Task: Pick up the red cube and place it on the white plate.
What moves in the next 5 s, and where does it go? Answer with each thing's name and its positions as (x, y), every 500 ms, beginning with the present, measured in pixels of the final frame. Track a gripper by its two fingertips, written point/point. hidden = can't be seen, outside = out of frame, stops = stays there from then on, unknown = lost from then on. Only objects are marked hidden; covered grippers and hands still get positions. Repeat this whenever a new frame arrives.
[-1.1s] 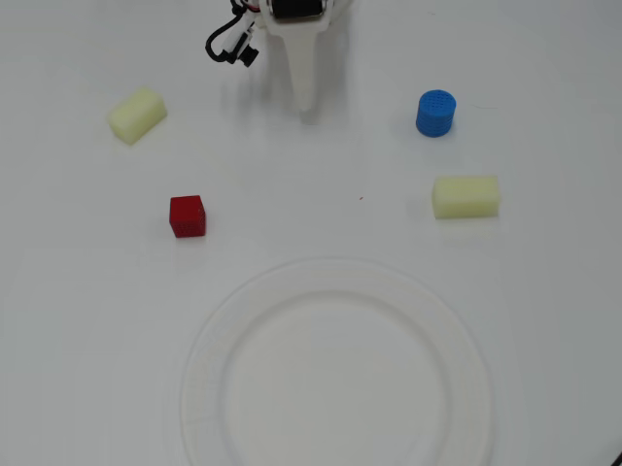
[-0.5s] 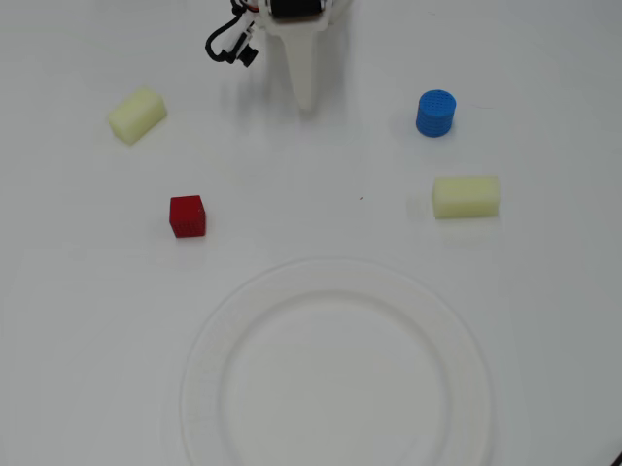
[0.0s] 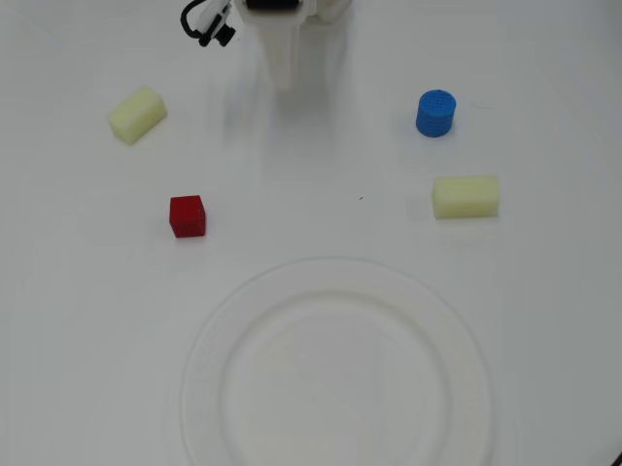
gripper: (291, 78)/(291, 78) (220, 133)/(216, 147) (169, 168)/(152, 223) (200, 186)/(195, 240) (187, 188)/(187, 188) (151, 153)/(144, 178) outside outside outside outside outside

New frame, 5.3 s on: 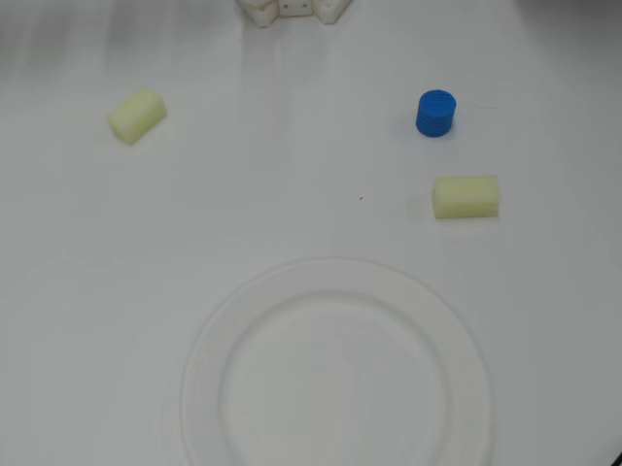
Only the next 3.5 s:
red cube: hidden hidden (279, 187) (387, 260) (403, 349) stops
gripper: outside outside (291, 163)/(291, 168) (400, 233)/(402, 237) (386, 208)/(404, 265) (339, 37)/(345, 85) (320, 11)/(319, 9) (312, 82)/(315, 103)

